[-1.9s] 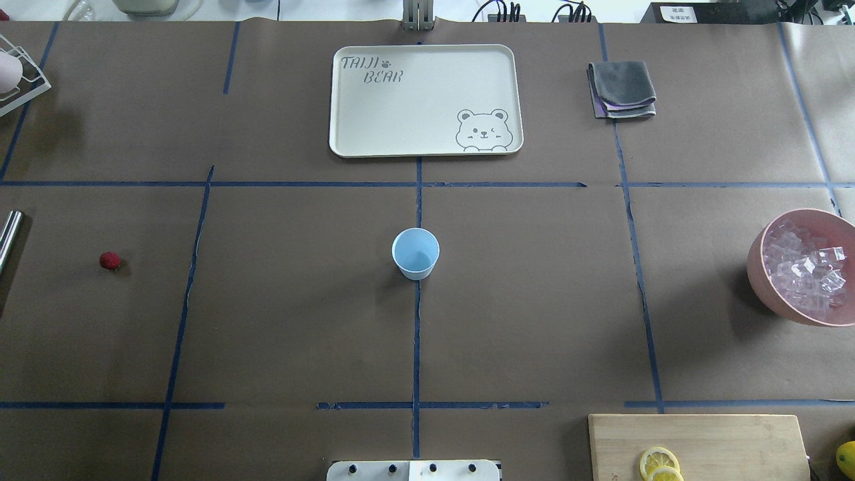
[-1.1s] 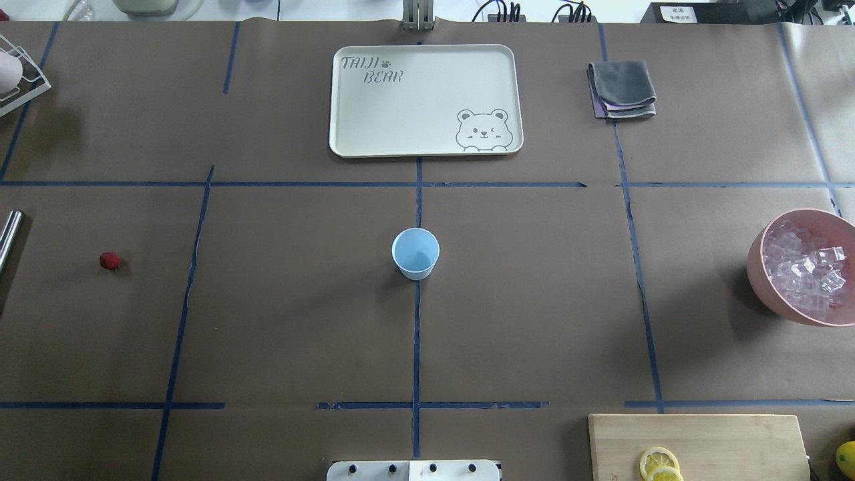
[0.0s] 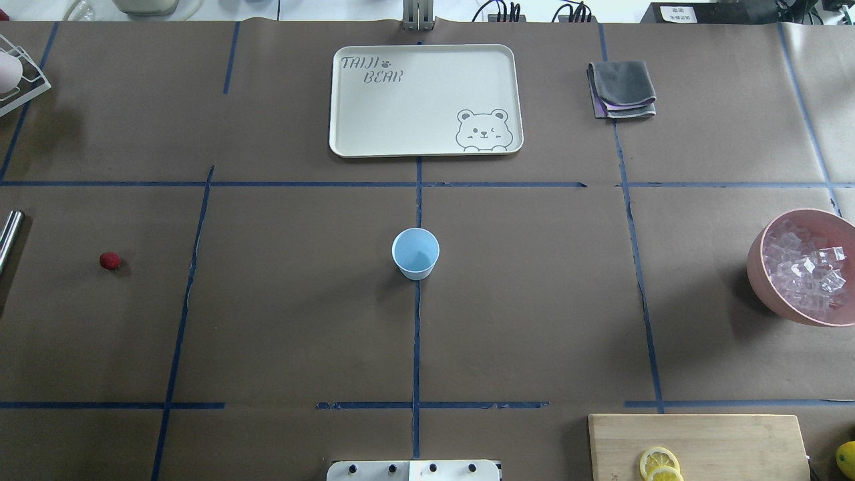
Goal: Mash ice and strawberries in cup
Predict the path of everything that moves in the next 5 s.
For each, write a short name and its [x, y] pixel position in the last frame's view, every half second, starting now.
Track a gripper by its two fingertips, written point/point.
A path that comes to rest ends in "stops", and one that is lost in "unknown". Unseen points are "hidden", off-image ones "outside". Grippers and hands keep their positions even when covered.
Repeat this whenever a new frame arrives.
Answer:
clear ice cube: [831, 257] [831, 257] [831, 257] [831, 257] [831, 257] [830, 257] [829, 256] [829, 255] [827, 243] [815, 219] [790, 214]
robot's right gripper: outside outside [822, 216]/outside [827, 239]/outside [819, 256]/outside [819, 257]/outside [814, 253]/[851, 263] [818, 253]/[838, 258] [819, 242]/[832, 245] [812, 213]/[825, 211] [783, 212]/[794, 208]

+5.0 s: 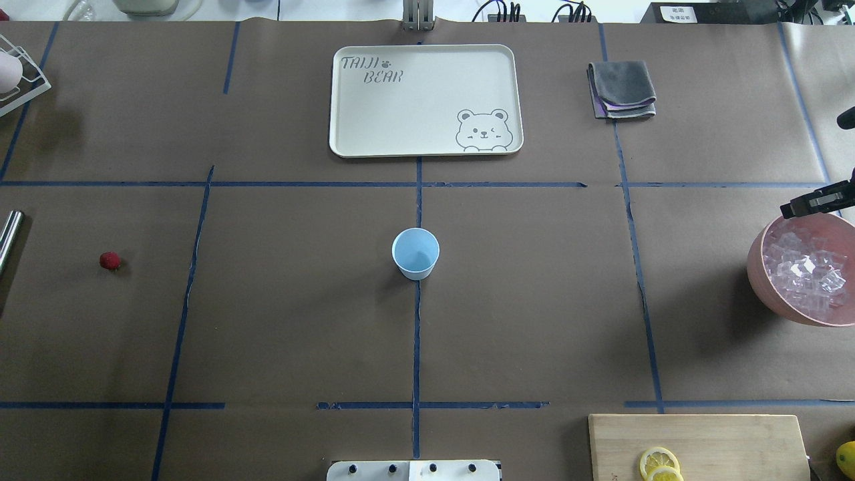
clear ice cube: [790, 214] [740, 199] [625, 192] [510, 206] [424, 223] [410, 239] [413, 250] [417, 261] stops
robot's right gripper: [783, 212]/[794, 208] [729, 199]/[741, 196] [612, 195]/[625, 191] [486, 209]/[500, 207] [408, 223]/[422, 222] [403, 237]/[417, 236] [391, 239]/[439, 235] [400, 220]/[455, 216] [496, 192]/[550, 183] [611, 183]/[661, 166] [703, 186]/[750, 163]

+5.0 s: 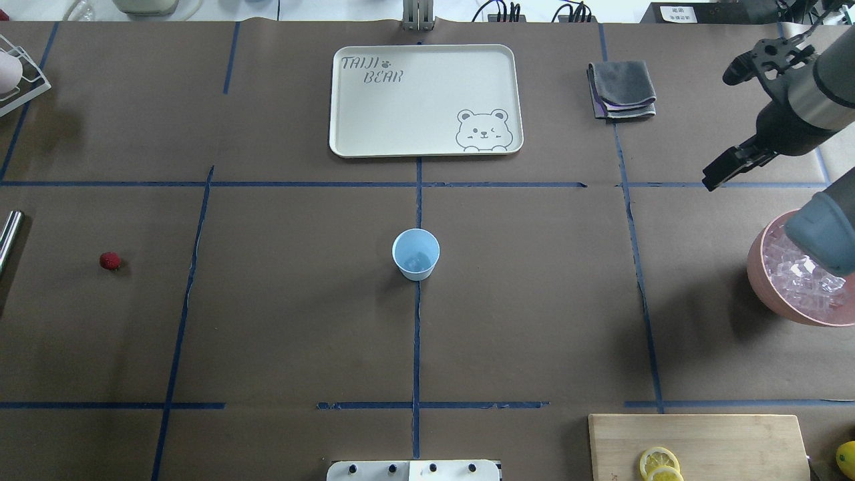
clear ice cube: [803, 267] [803, 267] [803, 267] [803, 267] [803, 267] [803, 267] [802, 269] [803, 269] [805, 251] [773, 189] [665, 185]
robot's right gripper: [705, 186]/[752, 163] [764, 220]/[807, 196] [789, 251]/[826, 228] [800, 276]/[828, 254] [797, 274]/[820, 254] [794, 272]/[816, 254] [795, 272]/[814, 257] [799, 270]/[807, 262] [801, 252]/[811, 245] [776, 186]/[790, 182] [650, 169]/[666, 168]

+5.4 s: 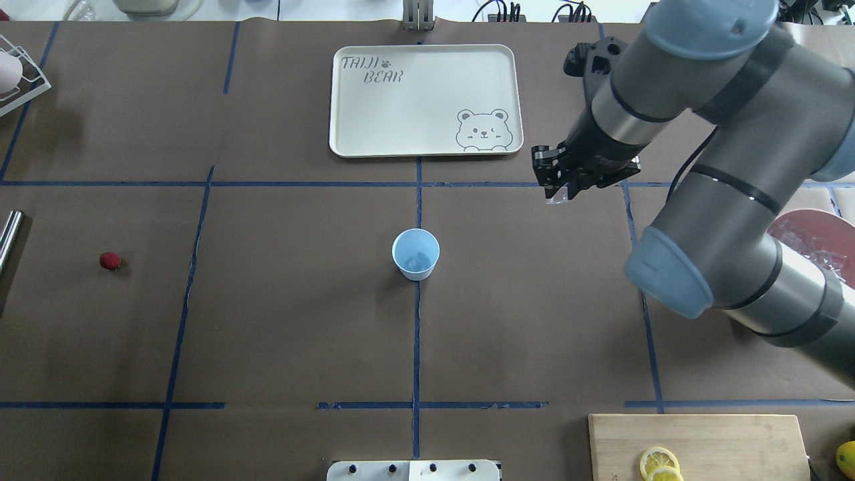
clear ice cube: [557, 195] [458, 228] [415, 249] [415, 251] [418, 257] stops
robot's right gripper: [545, 194]/[562, 194] [437, 225]/[453, 227] [401, 246]/[416, 248] [405, 248]/[420, 250] [397, 248]/[436, 253] [430, 219]/[486, 221] [587, 207]/[643, 195] [732, 236]/[781, 214] [828, 283]/outside [837, 291]/outside [825, 287]/[852, 265]

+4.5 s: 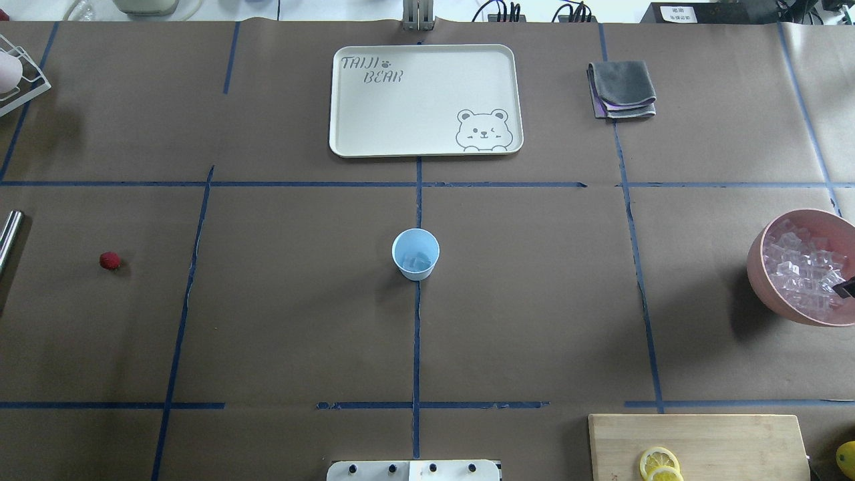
clear ice cube: [832, 282] [832, 282] [830, 283] [828, 283] [802, 246] [740, 192] [648, 170] [554, 166] [468, 193] [430, 219] [418, 243]
robot's right gripper: [838, 292]/outside [826, 286]/[854, 264] [819, 290]/[843, 270] [824, 284]/[832, 277] [799, 246]/[807, 239] [733, 181]/[744, 177] [634, 160]/[647, 159] [547, 166]/[560, 166] [458, 190]/[471, 191] [408, 220]/[420, 222] [405, 242]/[417, 243]

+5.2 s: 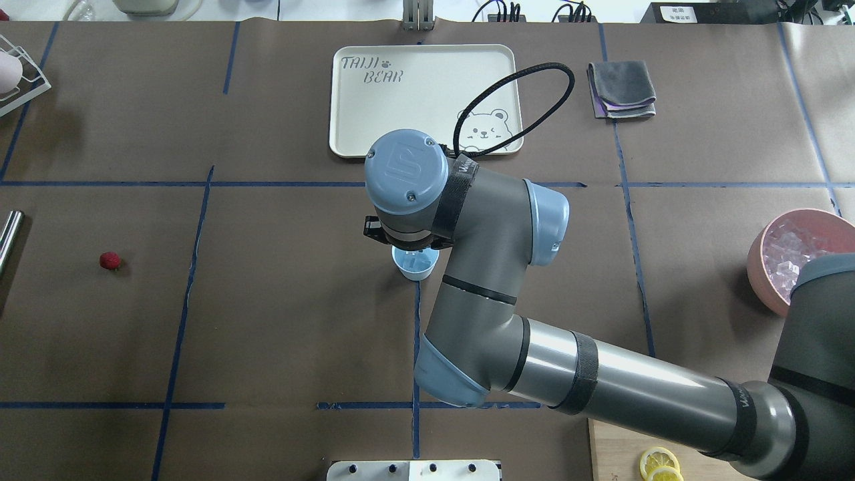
robot's left gripper: outside outside outside outside outside outside outside outside outside/[38, 232] [58, 256]/[106, 263] [87, 261]/[134, 267]
robot's right gripper: [406, 244]/[419, 246] [407, 248]/[428, 250] [392, 240]/[444, 244] [453, 173]/[508, 175] [599, 128]/[652, 121] [801, 152]/[847, 133] outside outside stops

